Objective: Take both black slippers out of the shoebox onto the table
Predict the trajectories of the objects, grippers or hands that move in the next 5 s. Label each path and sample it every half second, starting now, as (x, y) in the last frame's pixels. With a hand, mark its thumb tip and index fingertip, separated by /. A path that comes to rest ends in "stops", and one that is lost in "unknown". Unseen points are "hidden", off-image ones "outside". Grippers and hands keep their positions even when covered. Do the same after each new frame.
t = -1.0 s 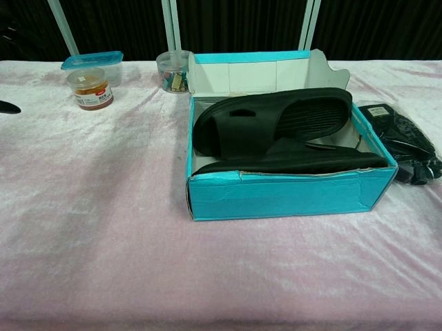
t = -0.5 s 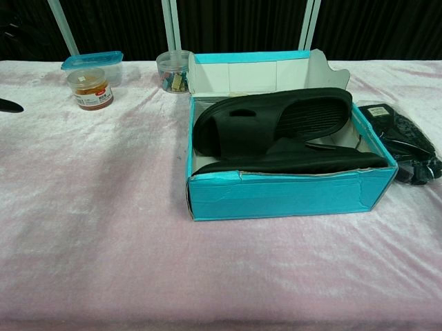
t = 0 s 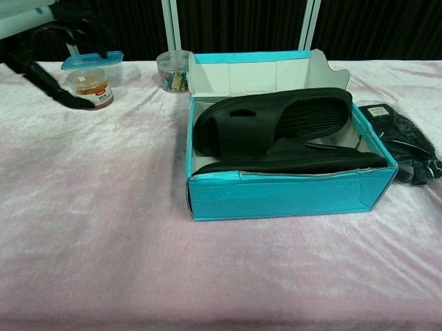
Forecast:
black slipper: (271, 123) (271, 123) (271, 123) (271, 123) (270, 123) (266, 120) (266, 99) (238, 55) (121, 69) (65, 119) (72, 150)
five-fingered robot hand: (94, 106)/(106, 57) (197, 95)/(211, 36) (257, 112)/(266, 59) (270, 122)/(273, 66) (274, 127)/(276, 81) (263, 117)/(269, 91) (259, 90)/(268, 69) (231, 29)/(239, 13) (126, 42)/(135, 26) (98, 75)/(104, 19) (143, 89)/(153, 26)

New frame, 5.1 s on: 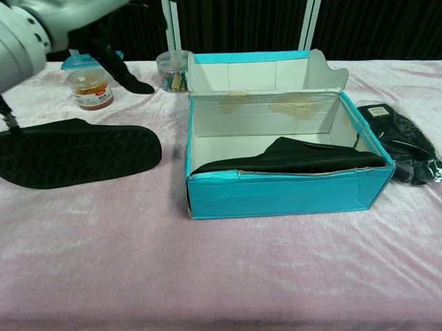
black slipper: (76, 154) hidden (75, 140) stops
black slipper: (288, 164) (288, 164) (288, 164) (288, 165) (288, 163) (290, 153) (285, 126) (284, 104) (286, 101) (271, 83) (200, 49)
turquoise shoebox: (283, 139) (283, 139) (283, 139) (283, 139) (284, 138) (288, 134) (287, 126) (289, 123) (291, 132) (283, 150) (283, 150)
five-fingered robot hand: (154, 91)/(166, 29) (256, 143)/(282, 66) (282, 164)/(307, 90) (290, 174)/(310, 103) (291, 176)/(309, 117) (294, 165)/(310, 128) (284, 134)/(304, 105) (283, 108)/(300, 76) (289, 99)/(295, 63) (273, 66)/(277, 42) (206, 22)/(209, 4)

